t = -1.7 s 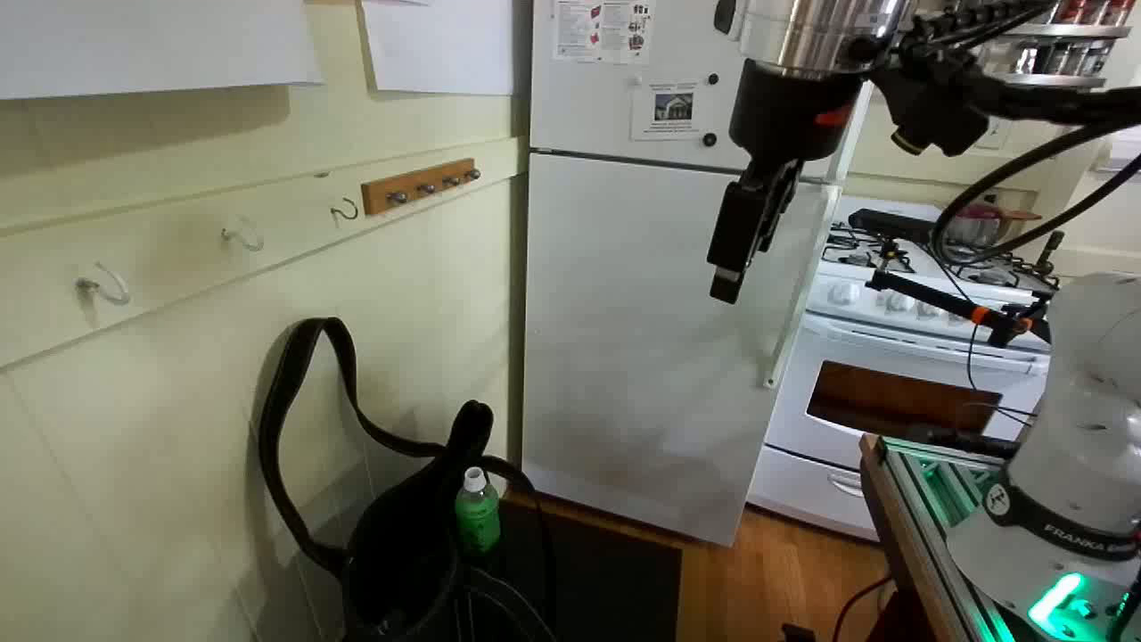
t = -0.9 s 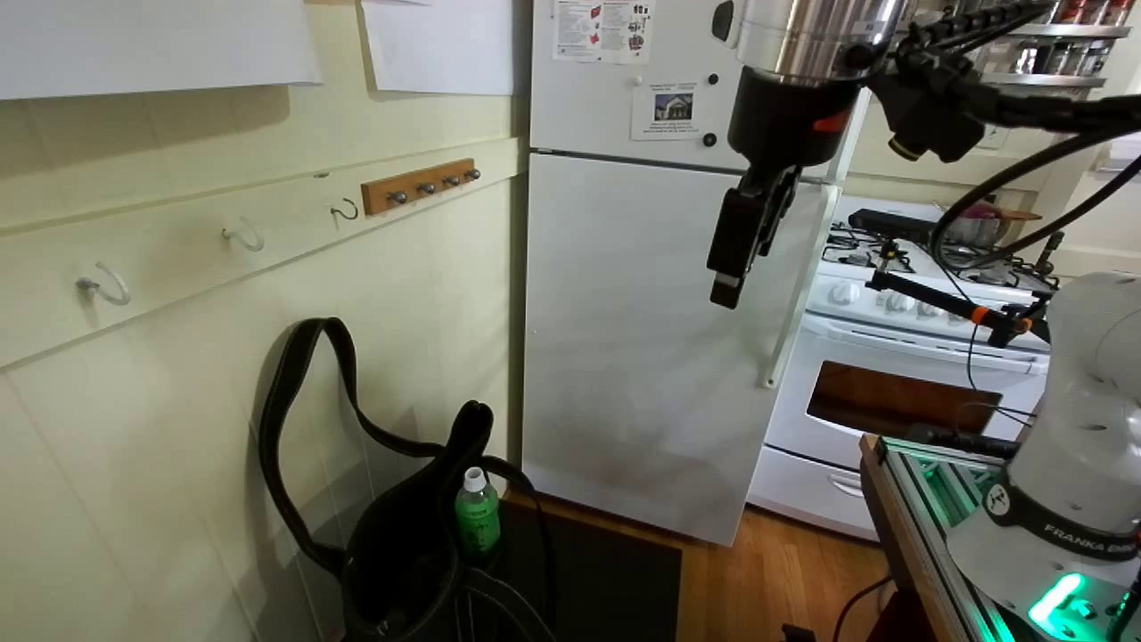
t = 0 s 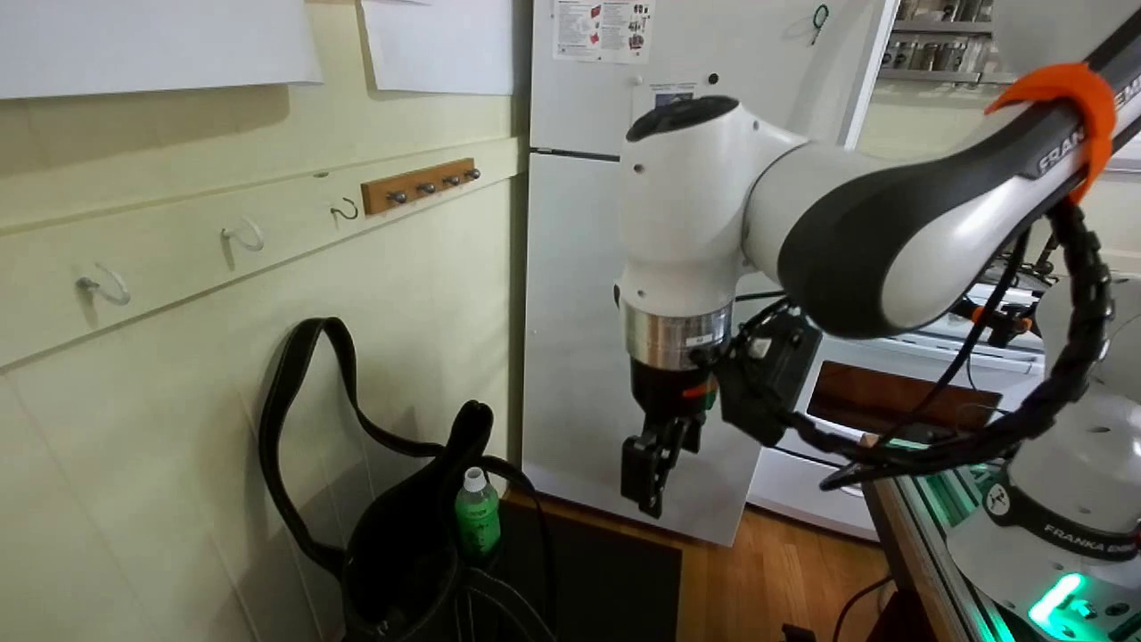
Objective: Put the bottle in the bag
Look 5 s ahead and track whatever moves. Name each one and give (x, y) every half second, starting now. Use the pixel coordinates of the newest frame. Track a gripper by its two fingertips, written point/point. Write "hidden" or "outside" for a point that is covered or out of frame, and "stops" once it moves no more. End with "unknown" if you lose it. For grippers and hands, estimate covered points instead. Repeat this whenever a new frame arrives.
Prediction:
gripper: (685, 448)/(651, 506) (628, 501)/(587, 557) (625, 512)/(584, 569) (624, 544)/(584, 605) (582, 594)/outside (553, 631)/outside (523, 623)/outside (509, 631)/outside (507, 632)/outside stops

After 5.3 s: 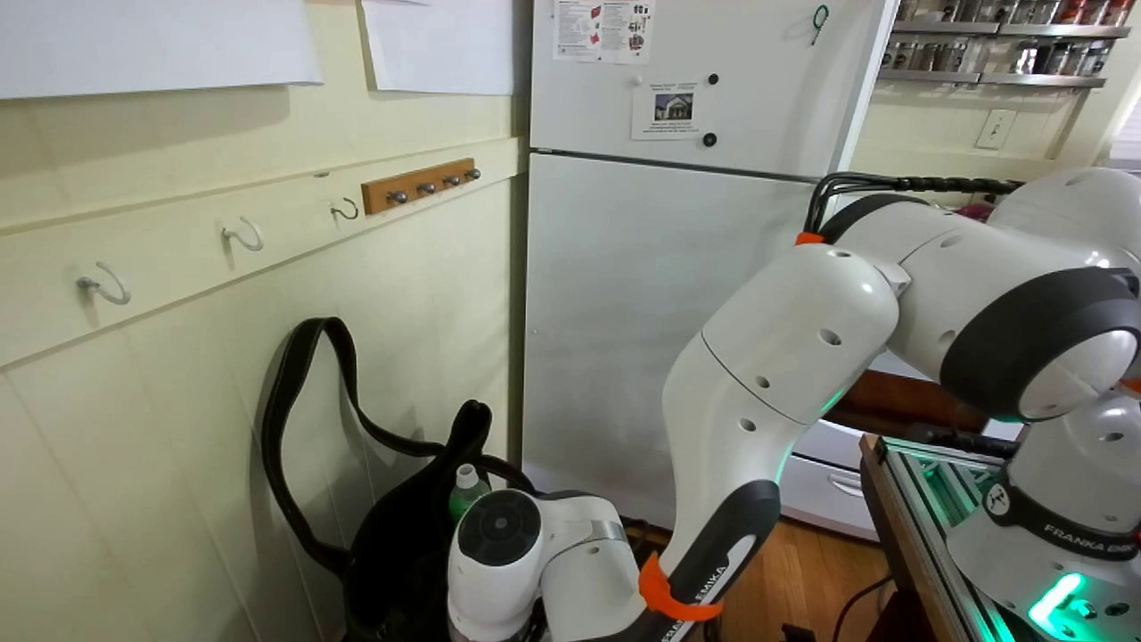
clear plastic water bottle: hidden hidden hidden hidden hidden hidden (576, 617) (562, 573) (549, 529) (515, 514) (490, 512)
gripper: outside outside outside outside outside (532, 623)/outside (574, 563)/(559, 593) (578, 505)/(560, 529) (561, 464)/(544, 484) (526, 459)/(508, 476) (502, 459)/(483, 476)

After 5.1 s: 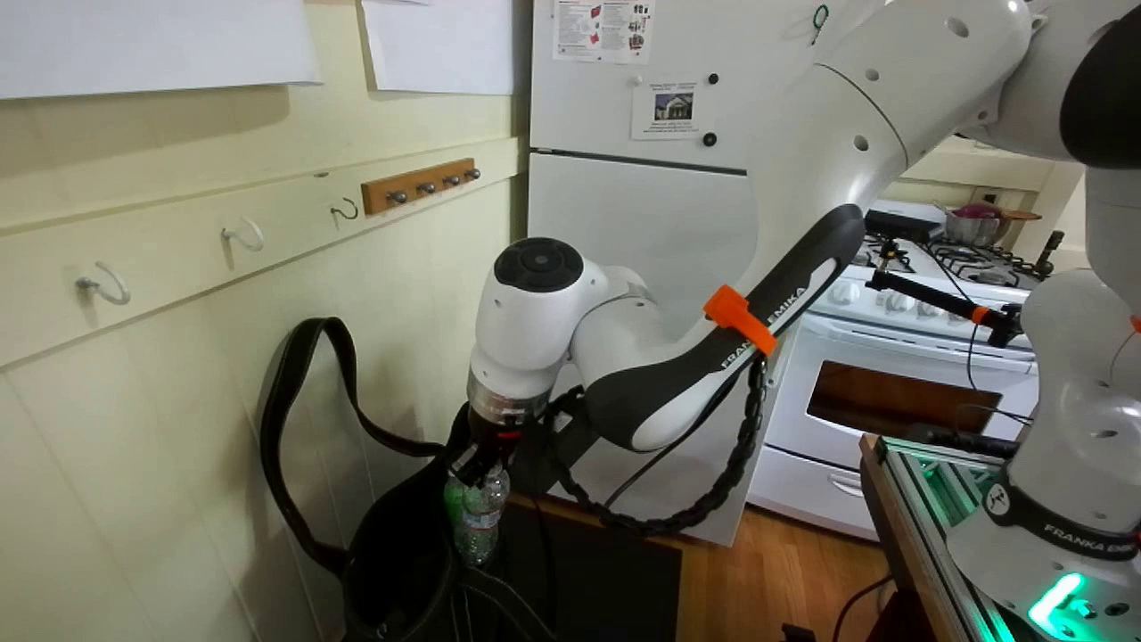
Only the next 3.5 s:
clear plastic water bottle: (483, 512) (477, 519) (479, 522) (481, 527) (478, 536) (474, 545) stops
gripper: (497, 463)/(478, 479) (485, 476)/(467, 493) (491, 492)/(474, 510) (493, 505)/(477, 523) (491, 516)/(473, 537) (492, 510)/(451, 557) (502, 506)/(459, 558) (540, 482)/(503, 537)

